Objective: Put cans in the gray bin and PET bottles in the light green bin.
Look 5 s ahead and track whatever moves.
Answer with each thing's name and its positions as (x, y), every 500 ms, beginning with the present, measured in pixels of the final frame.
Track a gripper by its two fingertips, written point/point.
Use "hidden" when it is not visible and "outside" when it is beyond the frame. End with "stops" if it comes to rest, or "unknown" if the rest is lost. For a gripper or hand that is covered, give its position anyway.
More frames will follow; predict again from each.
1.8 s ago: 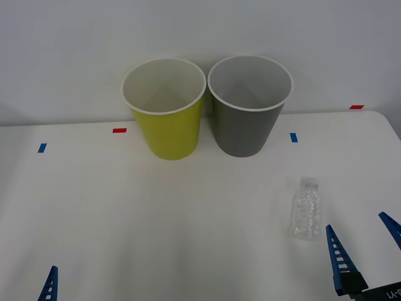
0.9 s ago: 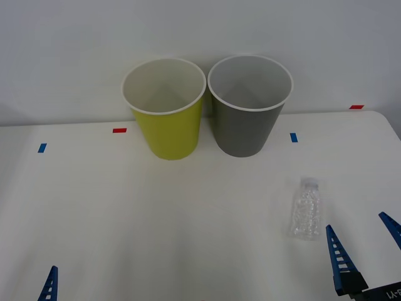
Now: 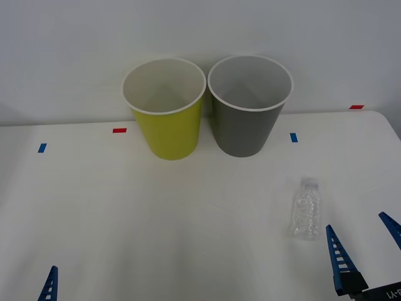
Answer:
robot's right gripper: (332, 229)/(380, 217) (332, 229)/(380, 217) (330, 237)/(377, 227) (318, 225)/(364, 217) (318, 209)/(362, 206) (316, 202)/(359, 208) (307, 206)/(348, 213) (304, 196)/(342, 207) (306, 191)/(342, 200) (299, 195)/(334, 204) (299, 195)/(333, 207)

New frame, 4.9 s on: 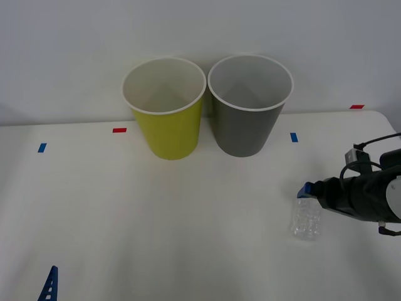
clear PET bottle: (307, 209) (307, 209) (307, 209) (309, 210) (312, 210) (318, 203) (323, 197) (323, 187) (311, 172) (277, 144) (253, 108)
robot's right gripper: (299, 195)/(333, 206) (293, 198)/(326, 210) (291, 198)/(324, 210) (289, 200)/(321, 213) (302, 203)/(309, 206) (303, 204)/(306, 205) (308, 192)/(311, 192) (315, 183)/(318, 182) (301, 167)/(304, 166) (262, 149)/(266, 147) (237, 104)/(241, 102)

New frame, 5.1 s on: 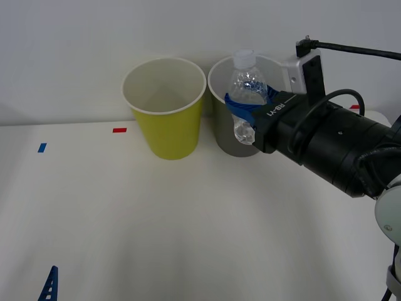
clear PET bottle: (247, 98) (214, 68) (180, 40) (169, 28) (164, 23) (162, 29) (160, 31) (160, 30) (163, 31) (161, 39) (166, 71)
robot's right gripper: (233, 94)/(237, 92) (199, 56)/(203, 54) (166, 38)/(170, 35) (155, 27)/(158, 24) (150, 21)/(154, 18) (148, 25)/(152, 23) (143, 23)/(147, 21) (147, 22)/(151, 20) (149, 25)/(153, 23) (146, 31)/(150, 29) (130, 36)/(164, 20)

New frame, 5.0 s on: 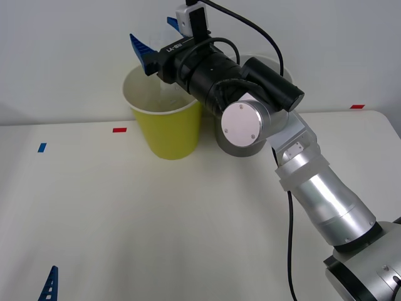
robot's right gripper: (130, 36)/(164, 20) (131, 41)/(172, 22) (136, 39)/(177, 15) (181, 17)/outside (246, 33)/(294, 22) (295, 80)/(345, 71) (299, 115)/(352, 105) (295, 140)/(344, 131) (302, 190)/(350, 184) (313, 216)/(366, 208) (315, 250)/(368, 244)

